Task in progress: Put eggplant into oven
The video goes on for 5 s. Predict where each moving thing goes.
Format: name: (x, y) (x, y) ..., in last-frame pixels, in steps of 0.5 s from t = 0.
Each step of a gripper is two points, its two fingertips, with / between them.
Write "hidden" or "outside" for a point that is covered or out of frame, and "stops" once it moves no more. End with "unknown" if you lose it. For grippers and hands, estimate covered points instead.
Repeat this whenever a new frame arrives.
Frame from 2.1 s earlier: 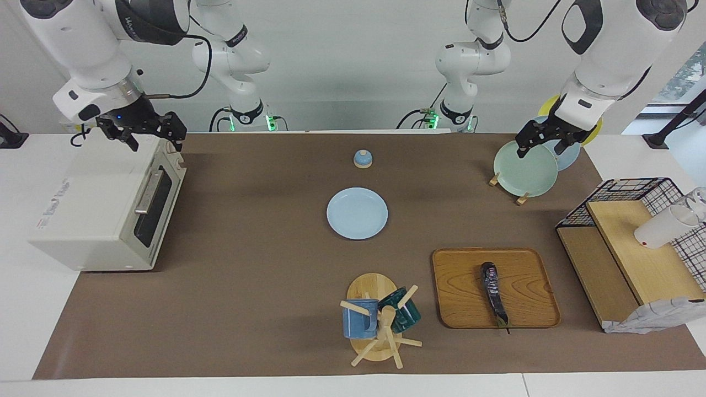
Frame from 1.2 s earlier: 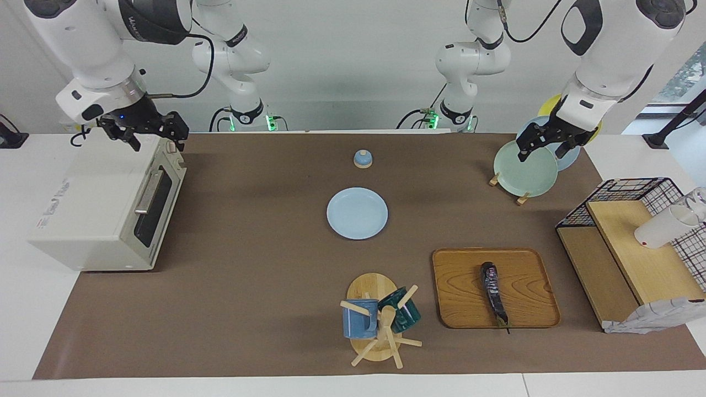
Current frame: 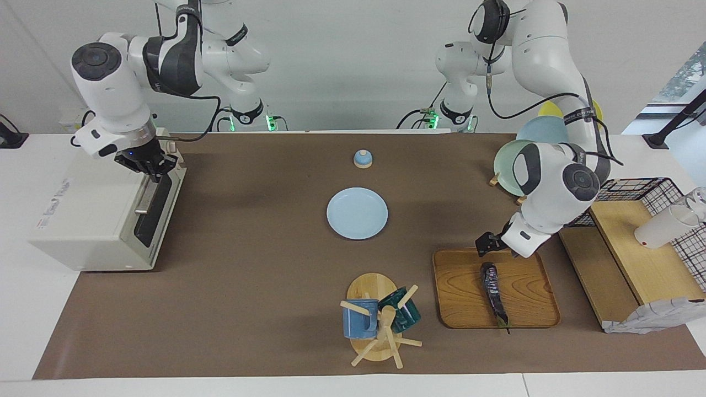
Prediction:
dark purple eggplant: (494, 293) (494, 293) (494, 293) (496, 295) (482, 263) (441, 218) (387, 203) (358, 206) (355, 212) stops
oven door with glass window: (156, 206) (156, 206) (156, 206) (162, 207) (179, 215) (188, 221) stops
robot's left gripper: (485, 254)/(515, 253) (475, 265)/(506, 266) (474, 266)/(503, 267) (482, 268)/(495, 269) (486, 242)/(499, 242) (419, 187)/(432, 188) (367, 183)/(379, 185) (348, 191)/(359, 193) (348, 195)/(362, 197) (388, 194)/(419, 196) (479, 197)/(512, 198)
robot's right gripper: (156, 179)/(156, 179) (146, 184)/(146, 184) (150, 186)/(151, 186) (171, 189)/(171, 189) (210, 209)/(211, 209) (223, 222)/(224, 222) (225, 223)/(225, 223) (239, 223)/(239, 223) (250, 222)/(252, 222) (283, 214)/(294, 215) (375, 208)/(386, 208)

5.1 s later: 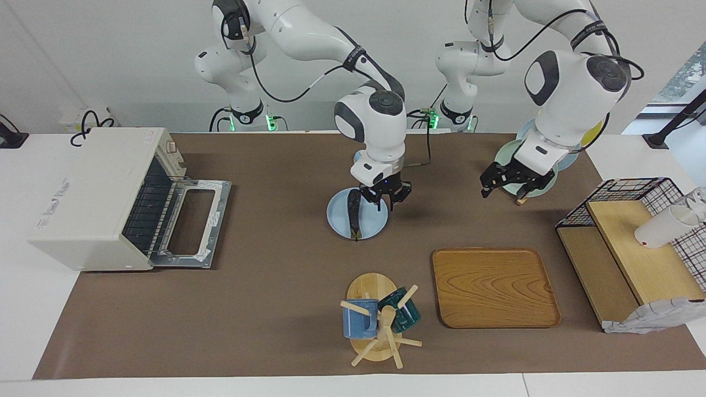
dark purple eggplant: (354, 213) (354, 213) (354, 213) (354, 213) (353, 212) (343, 209) (293, 207) (204, 206) (161, 208) (155, 209) (150, 208)
light blue plate: (357, 213) (357, 213) (357, 213) (357, 213) (356, 212) (347, 210) (297, 208) (207, 206) (165, 207) (159, 209) (156, 208)
robot's left gripper: (486, 196)/(518, 196) (507, 167)/(542, 166) (509, 156)/(543, 154) (519, 152)/(554, 150) stops
robot's right gripper: (379, 210)/(390, 210) (386, 213)/(398, 212) (378, 210)/(391, 210) (377, 211)/(388, 210) (381, 212)/(384, 211) (373, 208)/(375, 208) (329, 210)/(330, 210) (242, 208)/(243, 208) (198, 205)/(199, 205) (195, 207)/(195, 207) (190, 205)/(191, 205)

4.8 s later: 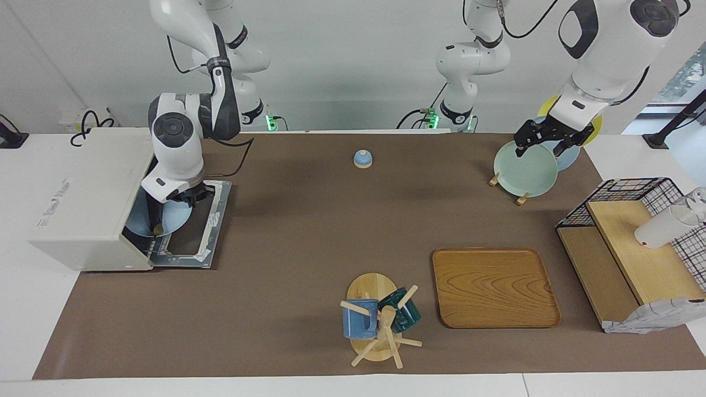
light blue plate: (158, 207) (153, 208) (156, 208) (156, 208) (156, 208) (156, 208) (156, 208) (155, 208) (153, 207) (144, 205) (135, 204)
oven door with glass window: (191, 223) (191, 223) (191, 223) (191, 223) (191, 223) (191, 223) (191, 223) (191, 223) (188, 221) (179, 215) (165, 208)
robot's right gripper: (191, 205)/(192, 205) (185, 204)/(187, 204) (185, 204)/(194, 203) (216, 205)/(216, 205) (233, 220)/(233, 220) (234, 221)/(234, 221) (228, 221)/(228, 221) (224, 222)/(225, 222) (222, 220)/(222, 219) (202, 210)/(202, 210) (180, 201)/(180, 201)

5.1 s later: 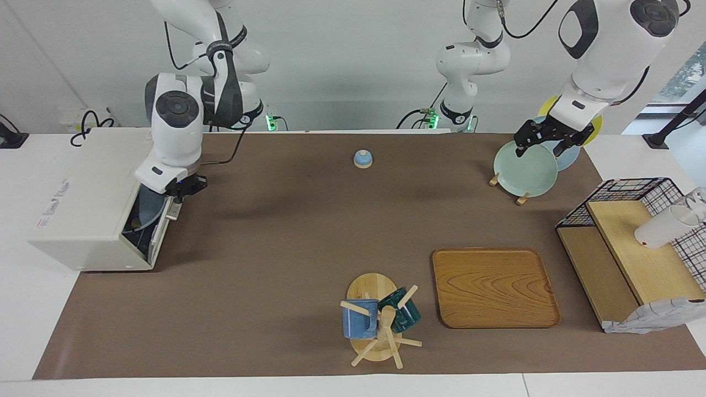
robot's right gripper: (177, 200)/(177, 200) (160, 182)/(161, 182) (148, 148)/(156, 147) (140, 149)/(176, 146) (147, 151)/(187, 149) (145, 150)/(185, 149) (139, 147)/(179, 146) (135, 146)/(175, 146) (135, 147)/(176, 147) (143, 151)/(183, 149) (142, 151)/(182, 148)

